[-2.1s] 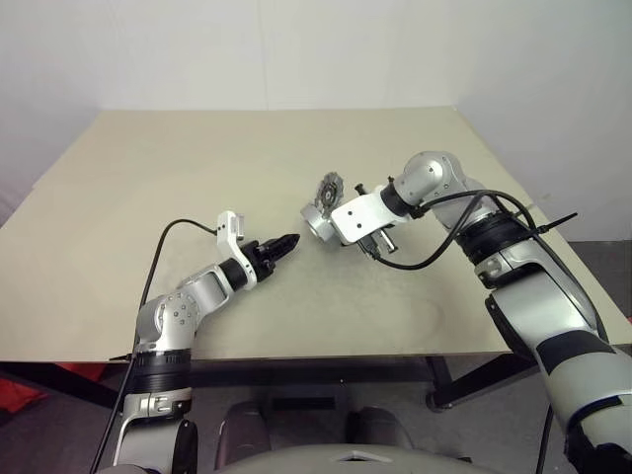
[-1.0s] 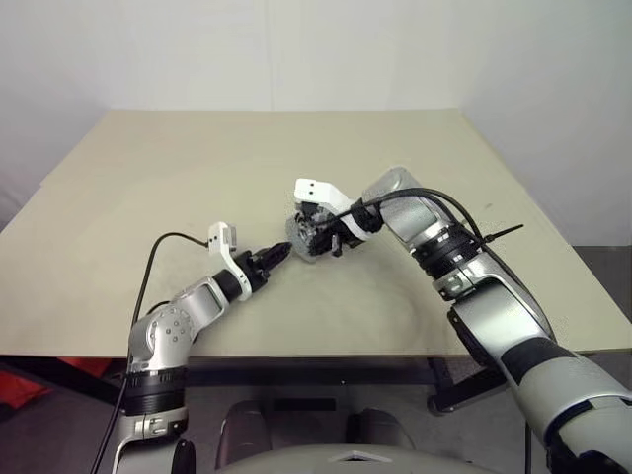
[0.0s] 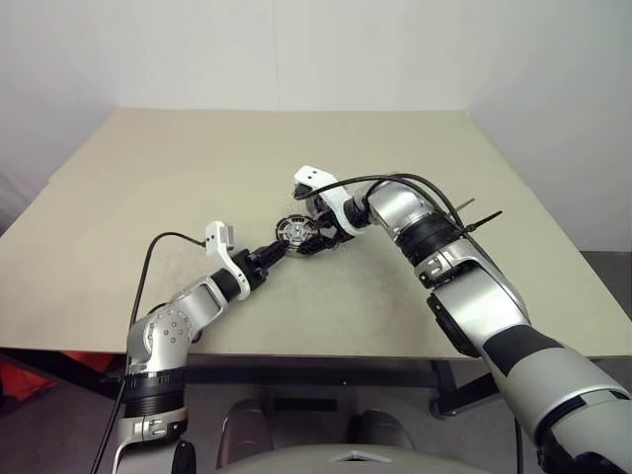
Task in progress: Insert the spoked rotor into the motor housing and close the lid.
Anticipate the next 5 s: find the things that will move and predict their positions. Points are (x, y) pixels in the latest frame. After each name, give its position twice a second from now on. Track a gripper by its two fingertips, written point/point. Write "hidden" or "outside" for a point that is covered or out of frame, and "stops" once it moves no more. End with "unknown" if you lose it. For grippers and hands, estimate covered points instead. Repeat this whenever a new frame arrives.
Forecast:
round grey motor lid: (327, 198) (327, 199) (323, 199) (321, 199) (321, 199) (321, 199) (321, 200) (323, 201) (325, 203) (333, 208) (345, 221)
right gripper: (297, 251)/(295, 227) (301, 253)/(301, 228) (324, 277)/(308, 244) (323, 274)/(308, 245) (318, 270)/(306, 244) (311, 259)/(304, 241) (306, 257)/(301, 241) (307, 256)/(301, 240) (307, 255)/(300, 240) (303, 252)/(298, 236) (303, 251)/(300, 234)

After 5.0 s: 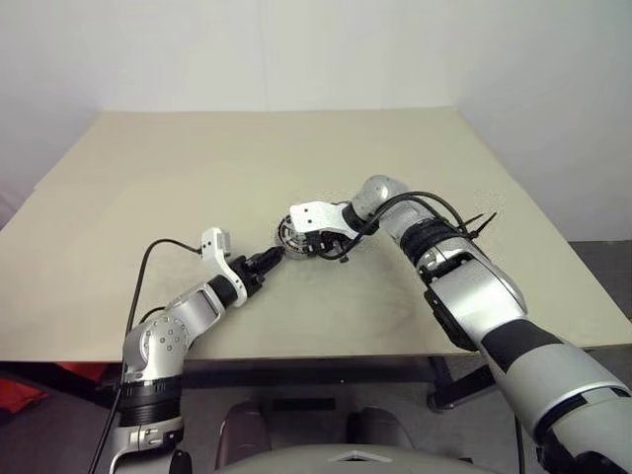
round grey motor housing: (298, 236) (306, 264) (293, 259) (304, 263) stops
round grey motor lid: (345, 221) (354, 241) (337, 237) (350, 246) (352, 246) (345, 244) (335, 248) (336, 247) (332, 244) (316, 248) (307, 255)
left gripper: (284, 247)/(283, 251) (282, 245)/(280, 249) (282, 245)/(280, 249) (288, 245)/(286, 249) (281, 257)/(278, 261) (283, 258)/(280, 262) (275, 258)/(274, 262) (278, 258)/(275, 262) (276, 256)/(275, 260) (258, 244)/(256, 248) (247, 233)/(245, 238)
right gripper: (303, 251)/(300, 234) (313, 277)/(308, 257) (299, 293)/(280, 242) (294, 222)/(294, 193) (399, 207)/(400, 204) (367, 245)/(368, 242) (340, 235)/(340, 232) (353, 247)/(354, 244) (336, 245)/(337, 241) (312, 244)/(313, 241) (300, 246)/(301, 243)

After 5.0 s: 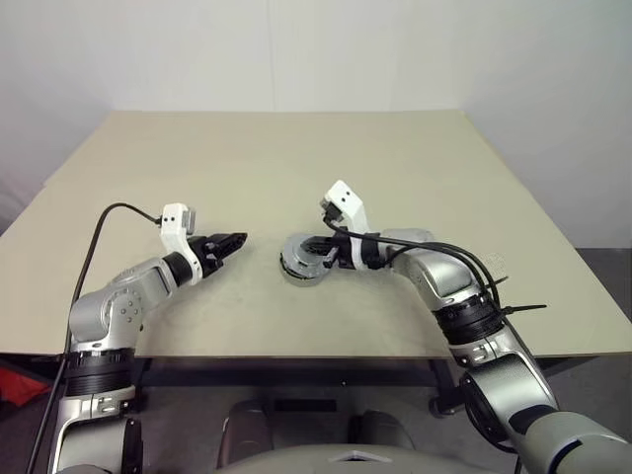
right gripper: (300, 246)/(301, 243) (295, 246)/(297, 243) (293, 230)/(298, 219) (291, 254)/(303, 230) (289, 268)/(305, 237) (289, 263)/(304, 236) (291, 262)/(304, 236) (292, 263)/(305, 238) (293, 265)/(306, 239) (295, 266)/(308, 241) (300, 268)/(312, 243)

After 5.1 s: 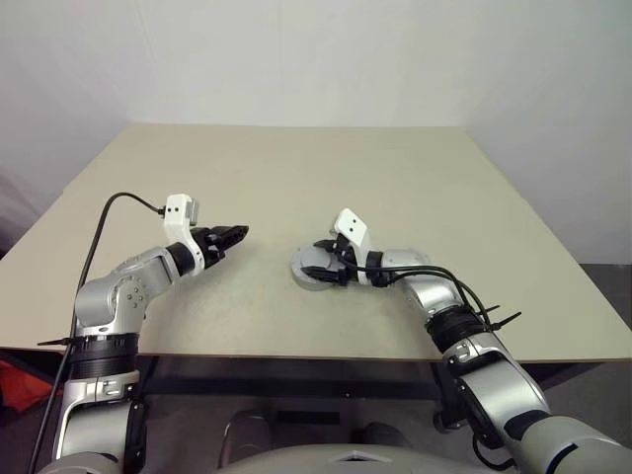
round grey motor housing: (315, 267) (315, 266) (323, 258) (327, 253) (321, 256) (322, 262) (320, 258) (323, 251) stops
round grey motor lid: (315, 263) (315, 262) (323, 254) (327, 250) (321, 252) (322, 260) (320, 258) (324, 244) stops
left gripper: (249, 226)/(247, 231) (266, 231)/(264, 236) stops
right gripper: (301, 269)/(313, 244) (300, 269)/(312, 244) (308, 260)/(321, 236) (312, 254)/(326, 232) (307, 254)/(321, 234) (308, 268)/(319, 241) (307, 266)/(318, 240) (308, 246)/(323, 225) stops

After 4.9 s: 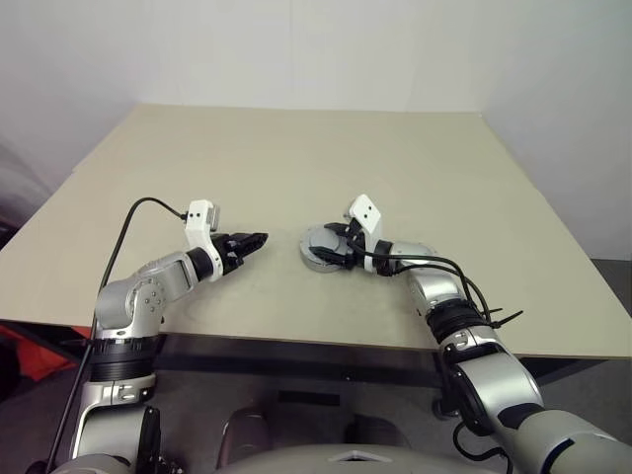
left gripper: (268, 234)/(266, 238) (267, 233)/(265, 237) (271, 232)/(269, 236) (323, 230)/(321, 235) (340, 233)/(337, 238) (335, 237)/(332, 241) (332, 235)/(329, 240) stops
right gripper: (309, 248)/(324, 226) (313, 251)/(326, 228) (315, 252)/(328, 228) (315, 252)/(328, 228) (316, 253)/(329, 229) (316, 254)/(330, 229) (316, 255)/(332, 229) (319, 249)/(335, 225) (335, 236)/(351, 223) (365, 229)/(377, 237) (345, 254)/(357, 265)

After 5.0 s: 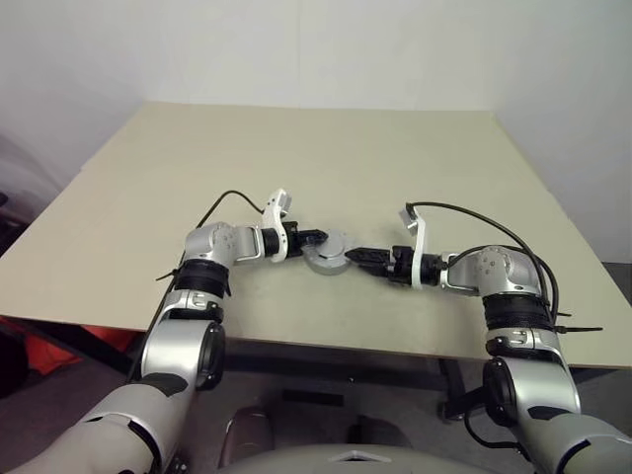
round grey motor housing: (328, 252) (323, 250) (320, 249) (318, 249) (317, 247) (316, 245) (316, 242) (317, 240) (314, 235) (312, 227) (307, 201)
round grey motor lid: (328, 247) (323, 245) (320, 244) (318, 244) (317, 243) (316, 241) (316, 238) (316, 236) (313, 231) (311, 223) (307, 196)
left gripper: (328, 234)/(325, 239) (324, 233)/(321, 238) (321, 231)/(319, 236) (318, 229)/(316, 234) (317, 228)/(315, 232) (315, 226)/(313, 230) (314, 224)/(312, 228) (312, 222)/(310, 226) (297, 212)/(295, 216) (278, 206)/(276, 211) (255, 204)/(253, 209)
right gripper: (345, 254)/(357, 265) (331, 238)/(346, 256) (324, 238)/(340, 255) (317, 238)/(335, 255) (317, 236)/(334, 253) (320, 232)/(334, 249) (323, 227)/(335, 245) (323, 225)/(334, 243) (321, 218)/(332, 240) (320, 210)/(329, 232) (319, 185)/(325, 207)

